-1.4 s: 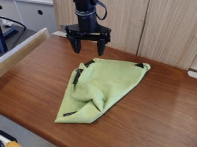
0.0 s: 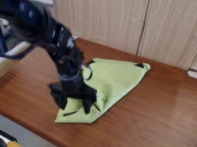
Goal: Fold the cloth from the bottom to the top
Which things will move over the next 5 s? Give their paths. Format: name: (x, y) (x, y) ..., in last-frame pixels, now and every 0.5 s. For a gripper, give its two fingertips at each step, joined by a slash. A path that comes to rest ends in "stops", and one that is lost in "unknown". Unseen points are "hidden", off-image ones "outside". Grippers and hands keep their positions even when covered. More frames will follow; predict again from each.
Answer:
green cloth: (98, 87) (98, 88) (98, 88) (99, 88) (104, 84) (110, 77) (112, 75) (113, 75) (113, 75) (110, 75) (108, 74)
black robot gripper: (63, 110)/(87, 114) (55, 124)/(77, 128) (54, 127)/(67, 129) (61, 126)/(67, 128) (70, 109)/(75, 110) (87, 79)/(92, 80) (97, 72)/(102, 74) (104, 73)/(109, 75) (106, 74)/(114, 76) (101, 73)/(117, 78) (98, 65)/(117, 71)

